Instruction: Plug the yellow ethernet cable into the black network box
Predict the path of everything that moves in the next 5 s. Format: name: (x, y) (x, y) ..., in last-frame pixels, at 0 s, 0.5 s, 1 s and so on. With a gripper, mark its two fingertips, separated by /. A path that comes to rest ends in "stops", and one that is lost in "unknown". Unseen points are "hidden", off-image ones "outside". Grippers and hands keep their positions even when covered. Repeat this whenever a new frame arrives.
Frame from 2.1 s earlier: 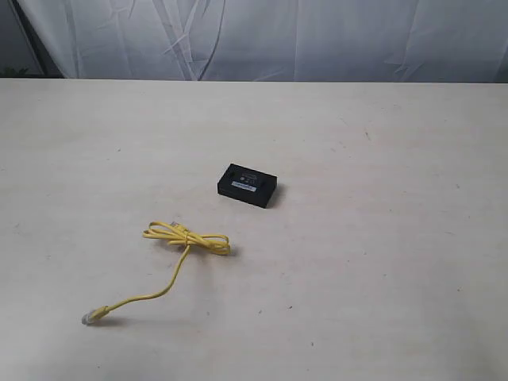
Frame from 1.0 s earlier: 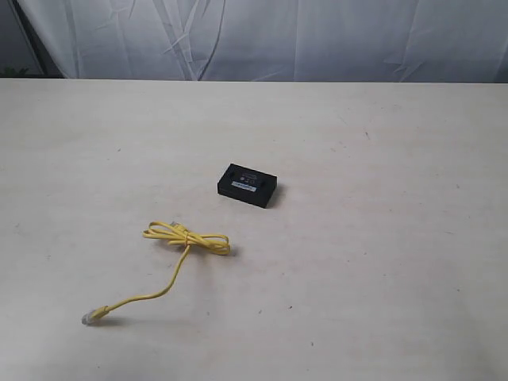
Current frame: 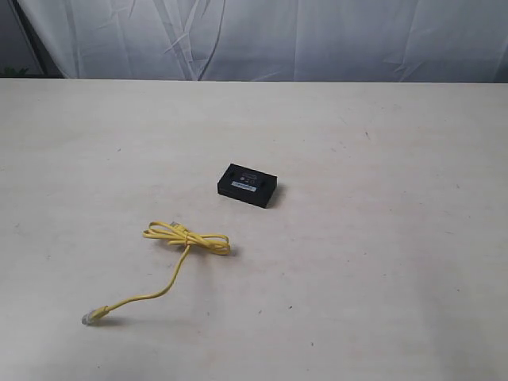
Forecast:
black network box: (247, 186) (247, 186) (247, 186) (247, 186) (247, 186) (247, 186) (247, 186) (250, 185) (260, 183) (267, 182) (271, 183)
robot's right gripper: outside outside outside outside (407, 137)/(407, 137) (291, 135)/(292, 135) (236, 140)/(236, 139) (213, 165)/(213, 165) (234, 203)/(234, 203) (230, 149)/(230, 149) (245, 172)/(246, 172)

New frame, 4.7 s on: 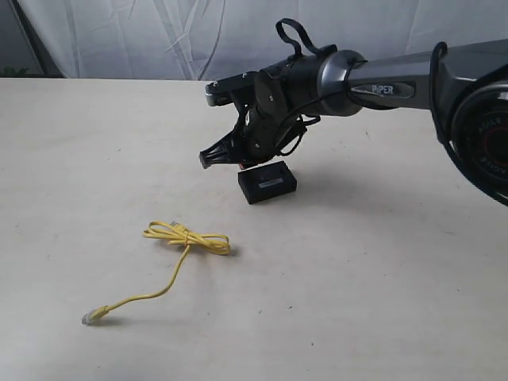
black network box: (267, 182) (273, 183) (280, 185) (283, 186) (286, 189) (295, 201) (306, 219) stops
robot's right gripper: (241, 165)/(241, 165) (252, 180)/(252, 180) (265, 179)/(266, 179) (290, 144)/(290, 144) (283, 171)/(283, 171) (300, 201)/(300, 201) (296, 200)/(297, 200) (269, 211)/(269, 211) (266, 206)/(266, 206) (269, 178)/(269, 178) (284, 233)/(284, 233)

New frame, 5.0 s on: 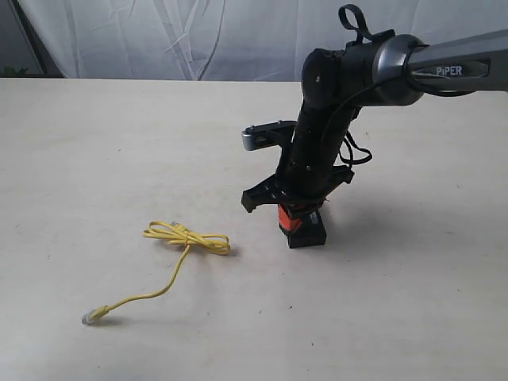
robot's right gripper: (284, 233)/(284, 233) (288, 223)/(288, 223) (284, 221)/(285, 221) (302, 195)/(303, 195) (319, 192)/(319, 192) (322, 201)/(322, 201) (318, 196)/(324, 196) (311, 202)/(325, 202) (309, 212)/(324, 211) (316, 211)/(316, 211) (317, 212)/(317, 211)

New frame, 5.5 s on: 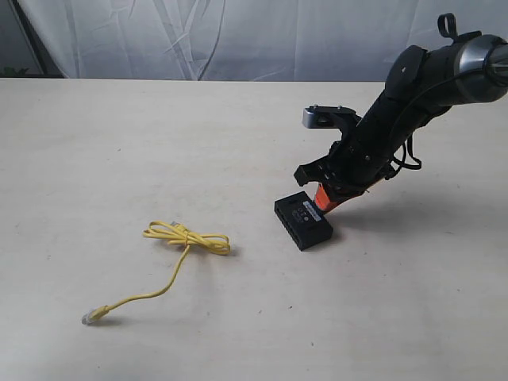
robot's left gripper: outside outside outside outside outside outside outside outside (94, 229)/(95, 229) (127, 271)/(127, 271) (128, 282)/(128, 283)

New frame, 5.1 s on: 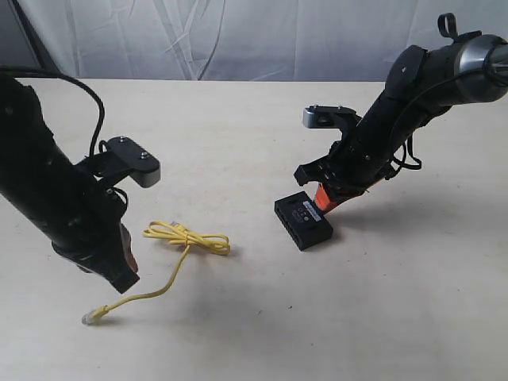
yellow ethernet cable: (173, 256) (177, 244) (182, 232) (161, 206) (146, 196) (136, 197) (133, 201) stops
robot's left gripper: (130, 275)/(130, 276) (124, 289)/(128, 314) (129, 268)/(129, 272) (138, 229)/(139, 232) (116, 217)/(120, 219) (141, 212)/(146, 214) (127, 204)/(155, 213) (112, 167)/(135, 186) (144, 209)/(147, 221) (129, 212)/(128, 225) (139, 248)/(127, 259)

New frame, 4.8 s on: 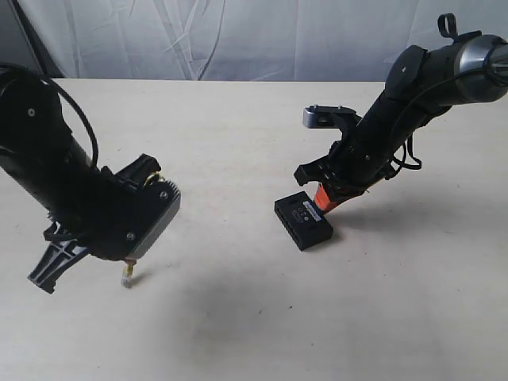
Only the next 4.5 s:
yellow ethernet cable: (131, 203) (133, 203) (135, 205) (143, 209) (148, 212) stops
robot's left gripper: (142, 248)/(132, 261) (136, 237)/(111, 256) (140, 245)/(125, 255) (168, 223)/(167, 224) (195, 186)/(196, 187) (192, 193)/(192, 193) (176, 214)/(176, 214) (169, 230)/(169, 230) (175, 256)/(172, 260) (189, 246)/(173, 264)

